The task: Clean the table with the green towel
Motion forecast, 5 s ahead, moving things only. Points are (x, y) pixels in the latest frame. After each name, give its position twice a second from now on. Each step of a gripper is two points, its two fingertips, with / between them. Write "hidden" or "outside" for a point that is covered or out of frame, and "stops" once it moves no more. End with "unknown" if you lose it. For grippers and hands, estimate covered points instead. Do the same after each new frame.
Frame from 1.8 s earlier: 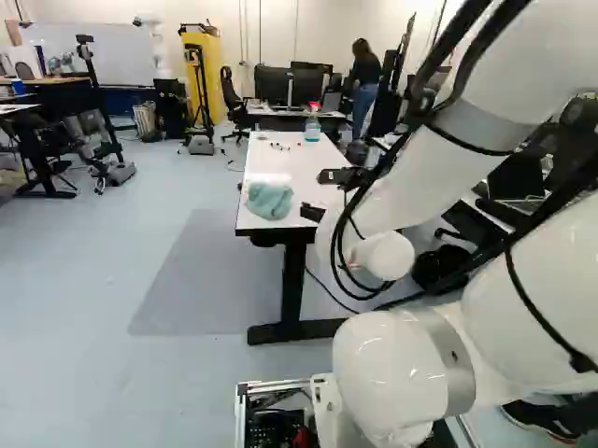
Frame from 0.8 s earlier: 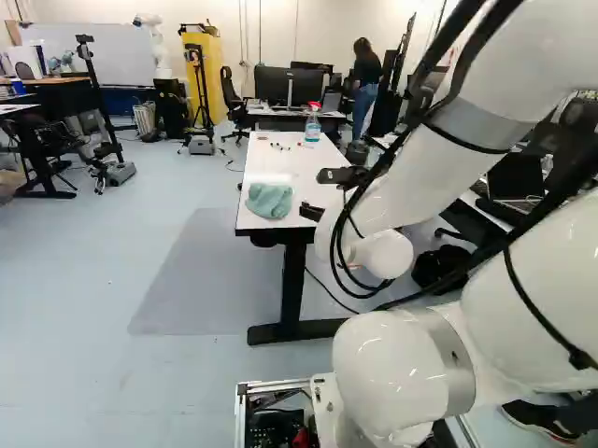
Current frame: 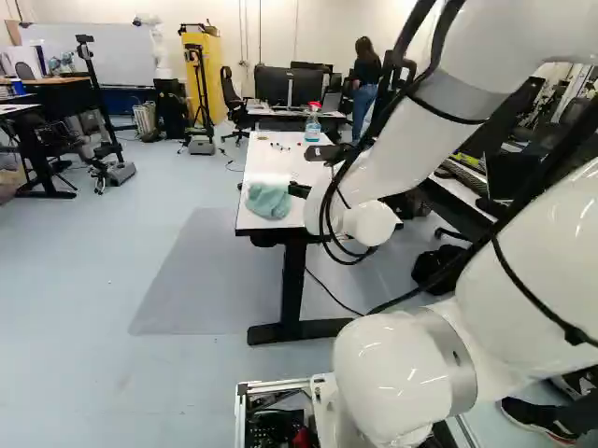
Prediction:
green towel: (269, 200) (269, 200) (269, 200) (269, 200) (269, 200) (269, 200) (269, 199) (267, 199) (268, 194) (269, 188) (269, 179)
robot's right gripper: (295, 184)/(334, 183) (283, 184)/(320, 182) (271, 183)/(307, 180) (260, 185)/(295, 181) (253, 190)/(288, 185) (253, 197)/(287, 192) (252, 202)/(286, 196) (255, 202)/(282, 197) (266, 200)/(270, 200) (266, 192)/(270, 191) (266, 178)/(271, 177)

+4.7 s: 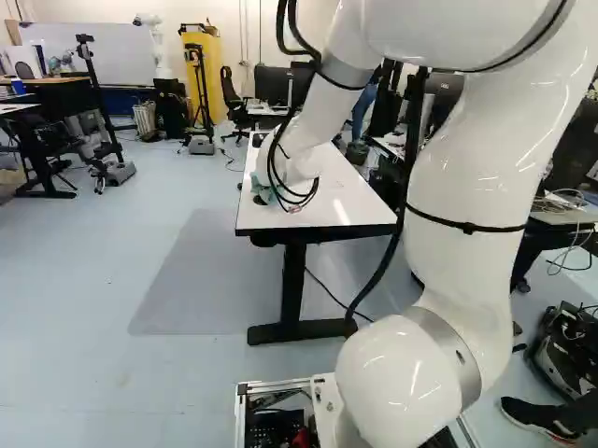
green towel: (269, 186) (269, 175) (270, 164) (270, 156) (271, 153) (272, 154) (273, 160) (273, 164) (273, 165) (272, 169) (272, 171)
robot's right gripper: (266, 186)/(270, 186) (266, 173)/(271, 172) (266, 159)/(270, 159) (266, 154)/(270, 154) (266, 148)/(270, 148) (266, 148)/(270, 148) (266, 156)/(270, 156) (266, 161)/(270, 161) (266, 164)/(270, 163) (267, 168)/(271, 168) (267, 173)/(271, 172)

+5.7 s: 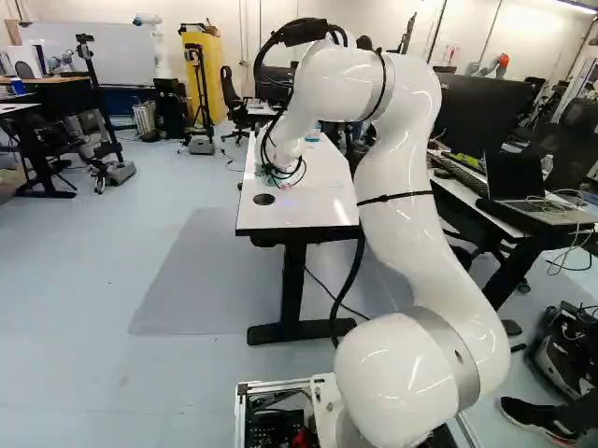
green towel: (272, 171) (274, 169) (283, 168) (293, 168) (300, 170) (297, 172) (288, 171) (285, 170) (291, 169) (298, 168) (298, 170)
robot's right gripper: (267, 174)/(271, 173) (270, 172)/(273, 172) (279, 170)/(283, 170) (290, 170)/(294, 170) (297, 173)/(300, 173) (292, 176)/(296, 176) (281, 176)/(285, 176) (277, 172)/(280, 172) (282, 169)/(286, 169) (293, 169)/(296, 169) (295, 173)/(299, 173)

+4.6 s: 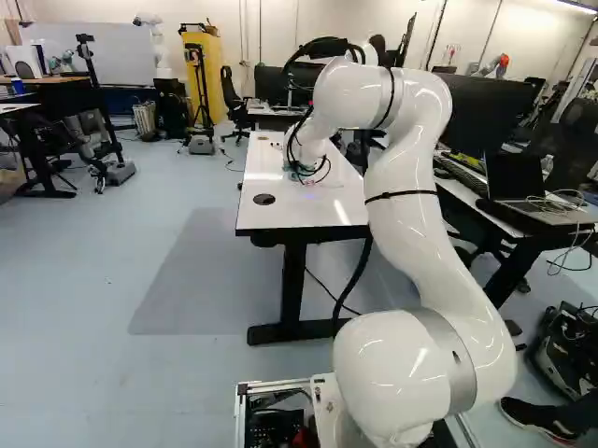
green towel: (299, 168) (298, 171) (292, 172) (286, 173) (277, 174) (272, 176) (273, 175) (280, 172) (292, 169) (304, 168) (313, 167)
robot's right gripper: (294, 170)/(298, 170) (294, 174)/(297, 174) (285, 175)/(289, 175) (282, 175)/(286, 175) (272, 176)/(276, 176) (268, 179)/(273, 179) (269, 178)/(273, 177) (276, 172)/(280, 172) (288, 171)/(292, 171) (300, 171)/(304, 171) (311, 169)/(315, 169)

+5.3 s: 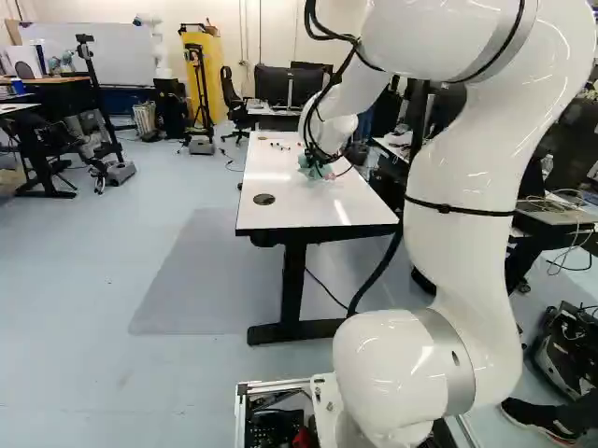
green towel: (316, 166) (315, 170) (317, 174) (317, 177) (317, 178) (317, 179) (318, 177) (326, 175) (337, 176) (345, 179) (343, 182)
robot's right gripper: (310, 168)/(314, 168) (309, 172)/(313, 172) (312, 177)/(315, 177) (312, 178)/(315, 178) (312, 182)/(315, 182) (312, 182)/(315, 182) (313, 179)/(317, 180) (322, 178)/(326, 178) (333, 178)/(337, 178) (341, 182)/(345, 182) (336, 185)/(341, 185)

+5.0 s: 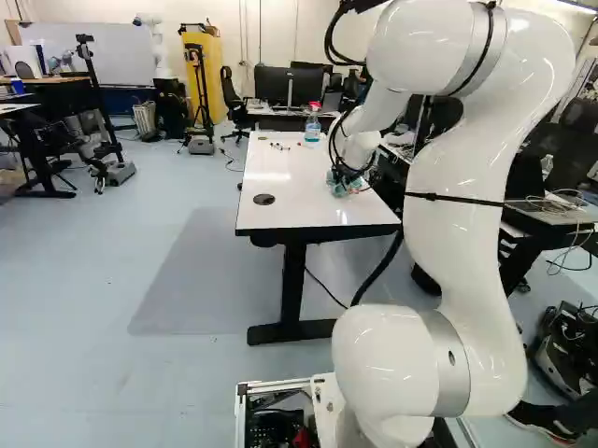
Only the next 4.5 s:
green towel: (344, 182) (333, 183) (329, 181) (333, 178) (338, 179) (344, 182) (342, 185) (331, 186) (329, 183) (326, 184)
robot's right gripper: (337, 185)/(341, 185) (326, 185)/(330, 186) (319, 182)/(323, 182) (327, 180)/(331, 181) (338, 180)/(342, 181) (342, 185)/(346, 185) (336, 188)/(340, 188) (324, 188)/(328, 188) stops

